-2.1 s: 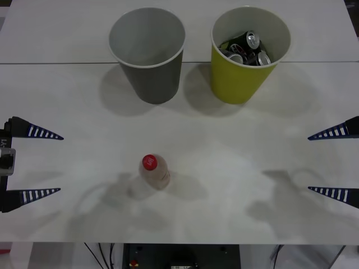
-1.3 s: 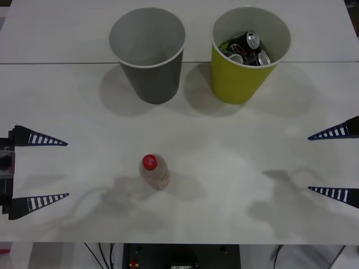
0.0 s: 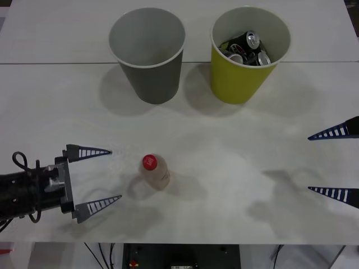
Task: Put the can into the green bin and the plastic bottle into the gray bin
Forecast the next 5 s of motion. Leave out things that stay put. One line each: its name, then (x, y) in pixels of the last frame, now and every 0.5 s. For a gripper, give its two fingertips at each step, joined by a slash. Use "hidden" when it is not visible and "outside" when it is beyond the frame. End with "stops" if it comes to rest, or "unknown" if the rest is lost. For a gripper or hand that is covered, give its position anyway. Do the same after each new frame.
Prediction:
plastic bottle with red cap: (154, 171) (154, 171) (154, 171) (154, 171) (154, 171) (153, 166) (151, 160) (139, 150) (108, 132) (77, 115) (72, 82)
robot's left gripper: (118, 195)/(109, 155) (139, 193)/(128, 154) (155, 188)/(144, 151) (172, 187)/(160, 151) (180, 184)/(169, 148) (177, 174)/(172, 159) (174, 168)/(171, 159) (154, 156)/(151, 148) (122, 146)/(119, 139) (86, 124)/(83, 117) (83, 93)/(80, 86)

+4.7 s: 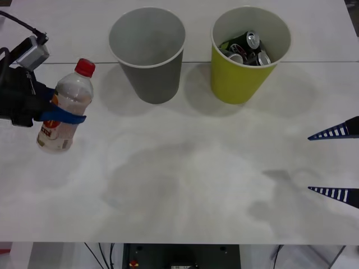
plastic bottle with red cap: (66, 109) (74, 68) (92, 34) (122, 12) (148, 8) (153, 31) (154, 58) (157, 63) stops
robot's left gripper: (82, 115)/(79, 108) (86, 78)/(82, 71) (104, 37)/(99, 30) (135, 7)/(130, 1) (165, 8)/(159, 3) (168, 11)/outside (150, 15)/outside (106, 38)/(88, 16) (79, 82)/(68, 47) (72, 125)/(66, 81) (68, 160)/(67, 113)

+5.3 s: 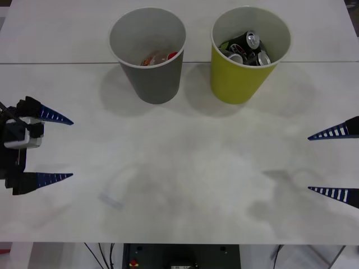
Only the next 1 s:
robot's left gripper: (69, 174)/(69, 127) (67, 189)/(71, 142) (73, 197)/(77, 150)

